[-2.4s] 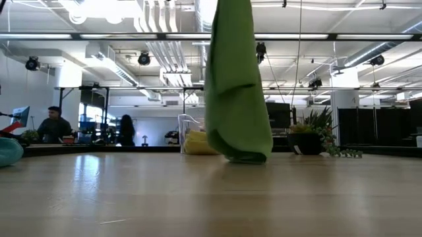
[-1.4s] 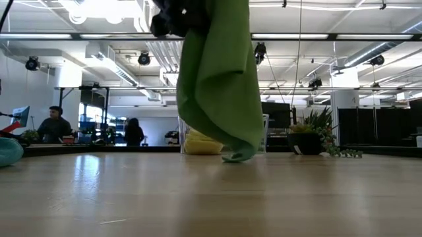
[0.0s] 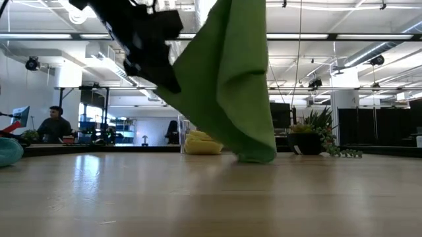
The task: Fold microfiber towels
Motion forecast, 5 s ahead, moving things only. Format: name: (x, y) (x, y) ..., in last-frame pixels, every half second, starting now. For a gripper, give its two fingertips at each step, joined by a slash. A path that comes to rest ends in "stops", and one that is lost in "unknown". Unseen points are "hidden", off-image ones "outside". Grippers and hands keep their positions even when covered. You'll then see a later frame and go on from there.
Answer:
green microfiber towel: (224, 76) (218, 71) (212, 66) (211, 25) (232, 141) (236, 170) (234, 167) (234, 169) (234, 169) (227, 170) (226, 170)
robot's left gripper: (177, 92)/(177, 92) (138, 28)/(138, 28) (122, 9)/(122, 9) outside (138, 133)/(138, 133) (146, 152)/(146, 152) (154, 104)/(159, 107) (151, 104)/(156, 98) (125, 138)/(120, 130) (92, 177)/(87, 170) (116, 103)/(111, 89)
robot's right gripper: outside outside outside outside (345, 130)/(345, 130) (321, 142)/(321, 142) (303, 125)/(308, 127) (289, 66)/(294, 74) (364, 32)/(360, 46) (413, 73)/(408, 84) (376, 75)/(366, 80)

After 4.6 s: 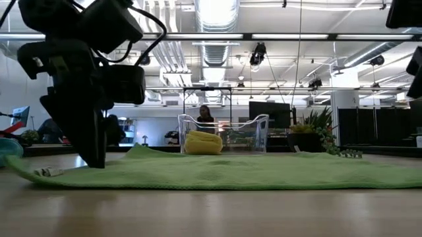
robot's left gripper: (94, 171)/(88, 164) (105, 87)/(98, 71) outside (20, 115)/(20, 115) (15, 132)/(14, 132) outside outside outside (25, 150)/outside (20, 162)/outside (2, 169)/(2, 170)
robot's right gripper: (418, 88)/(412, 98) (366, 69)/(358, 74) outside/(404, 58) outside/(409, 90) outside outside outside outside outside outside outside

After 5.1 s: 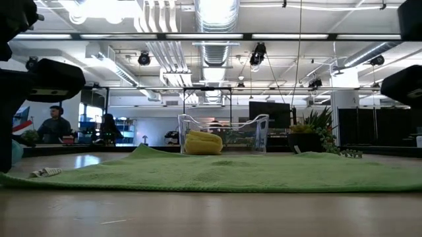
green microfiber towel: (226, 171) (226, 171) (226, 172) (227, 173) (227, 173) (225, 170) (219, 145) (215, 138) (218, 152) (228, 158) (241, 157)
robot's left gripper: (2, 170)/(2, 170) (6, 169)/(6, 169) (6, 167)/(6, 167) (4, 162)/outside (42, 161)/outside (6, 175)/(3, 175) outside (25, 90)/(25, 90) (65, 112)/(65, 112) (114, 120)/(114, 120) (113, 131)/(113, 131)
robot's right gripper: outside outside outside outside outside outside outside outside outside (363, 136)/(363, 136) (370, 147)/(370, 147)

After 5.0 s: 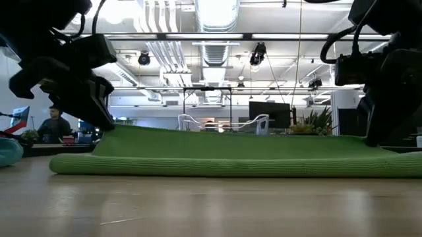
green microfiber towel: (241, 157) (241, 158) (242, 161) (242, 161) (242, 161) (236, 161) (226, 161) (214, 161) (201, 162) (196, 163) (194, 164)
robot's left gripper: (113, 131)/(113, 131) (121, 136)/(121, 136) (125, 136)/(124, 137) (131, 126)/(128, 127) (142, 118)/(144, 107) (147, 146)/(147, 143) (128, 162)/(127, 162) (119, 154)/(118, 154) (112, 169)/(112, 169) (127, 152)/(128, 151) (136, 136)/(136, 136)
robot's right gripper: (370, 147)/(370, 147) (355, 150)/(355, 150) (350, 150)/(350, 150) (338, 124)/(339, 128) (295, 73)/(297, 83) (282, 65)/(284, 76) (294, 139)/(300, 143) (313, 162)/(317, 161) (290, 160)/(293, 159) (279, 157)/(281, 156) (286, 130)/(288, 131)

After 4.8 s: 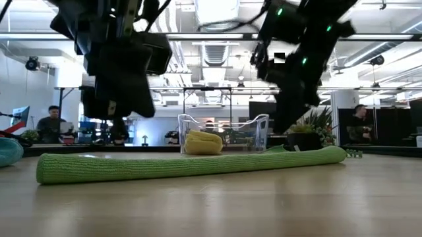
green microfiber towel: (194, 164) (194, 164) (185, 172) (181, 181) (181, 181) (181, 181) (177, 181) stops
robot's left gripper: (149, 117)/(149, 117) (122, 167)/(122, 167) (135, 177)/(135, 177) (179, 139)/(179, 139) (225, 131)/(225, 131) (236, 156)/(236, 156) (202, 163)/(202, 163) (164, 160)/(164, 160) (165, 104)/(165, 104) (60, 68)/(60, 68) outside
robot's right gripper: (276, 133)/(279, 133) (307, 158)/(309, 158) (291, 163)/(292, 162) (288, 144)/(289, 144) (307, 86)/(308, 88) (333, 76)/(334, 77) (336, 78)/(336, 80) (333, 77)/(334, 79) (311, 58)/(311, 60) outside outside

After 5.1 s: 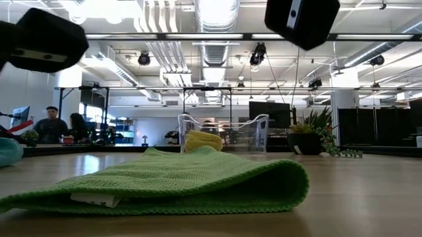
green microfiber towel: (174, 180) (174, 180) (189, 180) (194, 181) (194, 181) (194, 181) (193, 181) (174, 180) (164, 167) (144, 127) (129, 89)
robot's left gripper: outside (27, 151)/outside (69, 221)/outside outside outside outside outside (48, 195)/(48, 195) (58, 184)/(58, 184) outside outside
robot's right gripper: outside outside outside outside (323, 48)/(297, 76) (346, 135)/(289, 124) (333, 207)/(281, 178) (291, 172)/(290, 171) (277, 150)/(277, 150) (275, 103)/(275, 103) outside

